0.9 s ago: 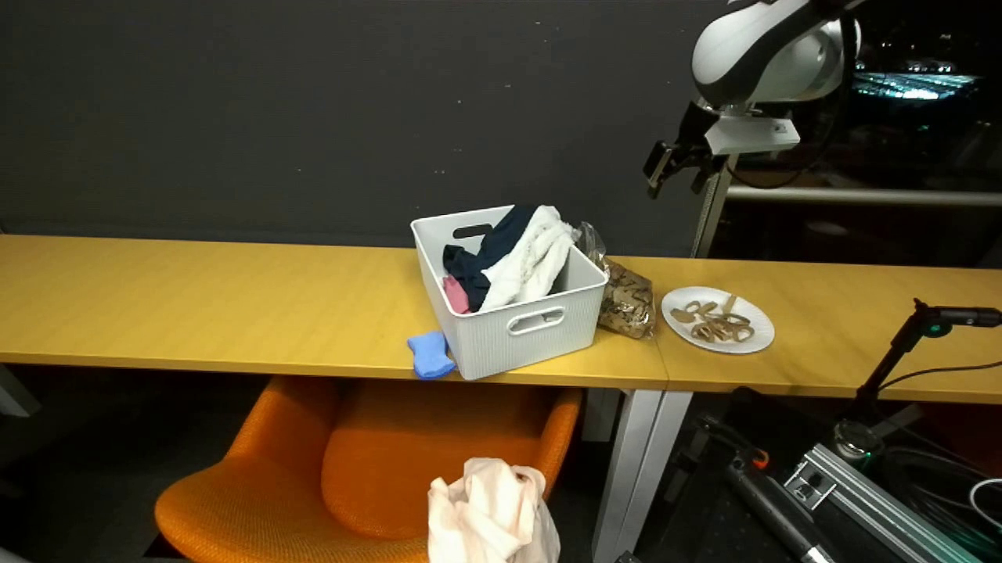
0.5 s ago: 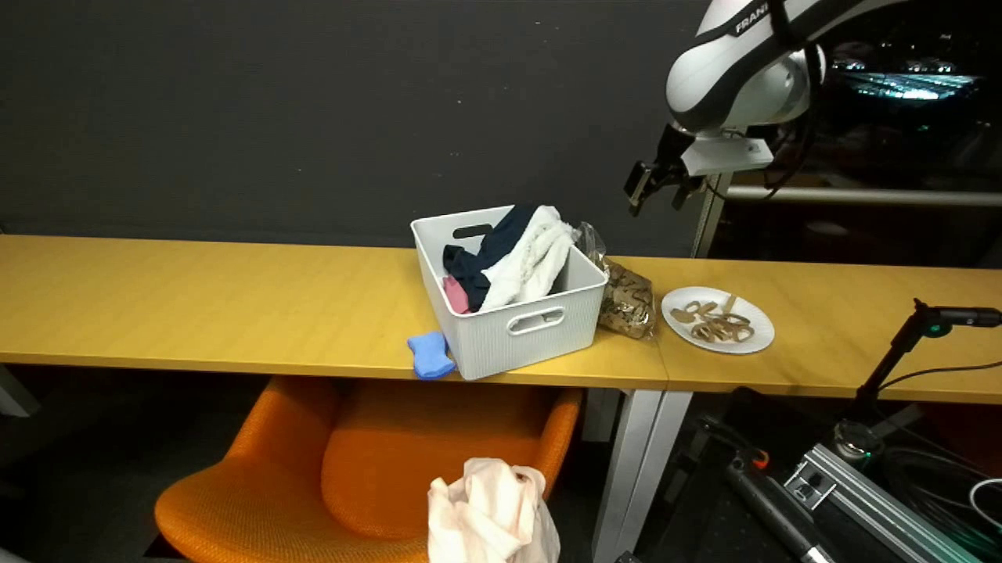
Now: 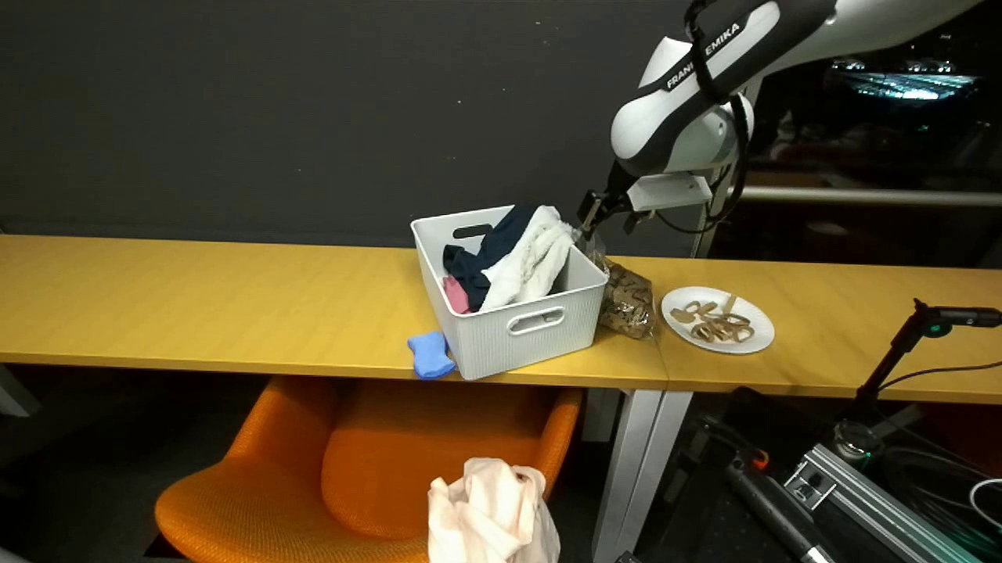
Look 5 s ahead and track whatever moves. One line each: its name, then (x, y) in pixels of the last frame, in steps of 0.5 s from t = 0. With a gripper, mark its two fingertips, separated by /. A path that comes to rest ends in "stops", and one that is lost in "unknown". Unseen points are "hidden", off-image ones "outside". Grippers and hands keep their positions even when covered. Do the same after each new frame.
gripper: (627, 231)/(590, 238) (608, 231)/(571, 237) (602, 234)/(566, 240) (590, 237)/(571, 240) (579, 236)/(578, 236) (583, 228)/(582, 228) (585, 221)/(584, 221) (597, 219)/(576, 220) (611, 227)/(575, 229) (599, 237)/(577, 239) (587, 242)/(586, 242)

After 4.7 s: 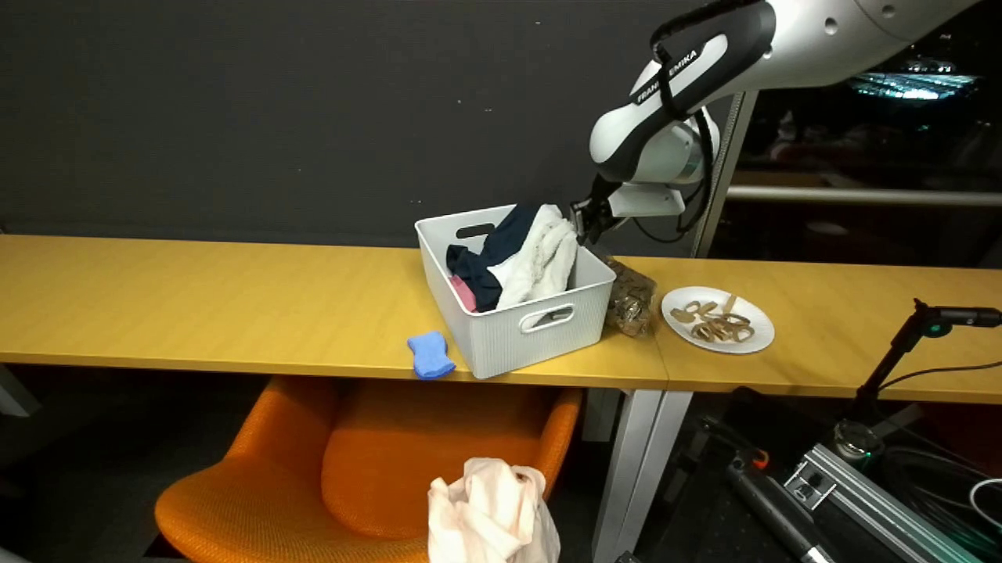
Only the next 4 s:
clear bag of rubber bands: (618, 289) (618, 289) (618, 286) (615, 279) (609, 266) (605, 259) (602, 257) (604, 262) (602, 275)
gripper: (593, 241)/(581, 242) (586, 240)/(586, 240) (591, 227)/(590, 227) (604, 218)/(603, 218) (604, 205)/(604, 205) (584, 204)/(584, 204) (601, 194)/(600, 194) (599, 207)/(599, 207) (608, 205)/(599, 210)

